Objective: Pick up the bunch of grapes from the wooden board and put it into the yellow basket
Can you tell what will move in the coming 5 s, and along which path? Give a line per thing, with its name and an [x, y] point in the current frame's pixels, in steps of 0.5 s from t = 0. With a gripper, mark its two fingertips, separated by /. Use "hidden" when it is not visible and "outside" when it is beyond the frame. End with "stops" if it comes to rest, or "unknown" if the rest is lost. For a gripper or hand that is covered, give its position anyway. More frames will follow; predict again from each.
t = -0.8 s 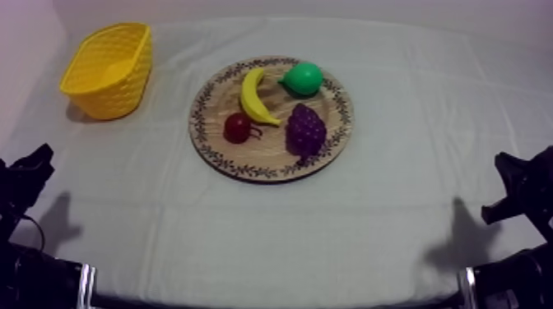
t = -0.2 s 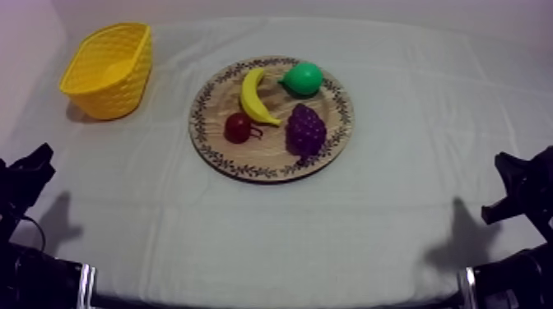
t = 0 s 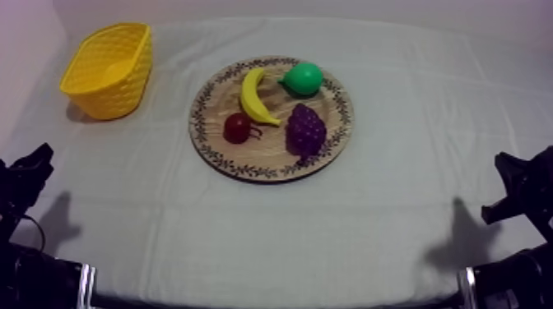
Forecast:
robot's left gripper: [49, 155]/[49, 155] [70, 158]/[70, 158] [76, 143]/[76, 143] [88, 94]/[88, 94] [154, 58]/[154, 58] [250, 64]/[250, 64] [302, 81]/[304, 82] [282, 86]/[329, 94] [275, 102]/[336, 115] [277, 116]/[333, 131] [280, 121]/[333, 135]

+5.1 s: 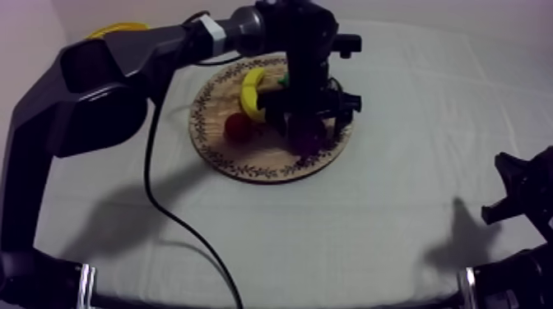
purple bunch of grapes: [306, 132] [307, 134] [314, 109] [302, 65] [225, 22] [151, 19] [105, 25] [100, 45] [116, 69] [117, 75] [117, 76]
robot's left gripper: [281, 123]/[333, 137] [284, 125]/[324, 135] [291, 100]/[333, 112] [279, 53]/[325, 66] [204, 21]/[246, 27] [128, 16]/[163, 15] [85, 23]/[118, 18] [88, 45]/[120, 41] [87, 65]/[129, 58] [73, 56]/[114, 47] [60, 63]/[95, 54]

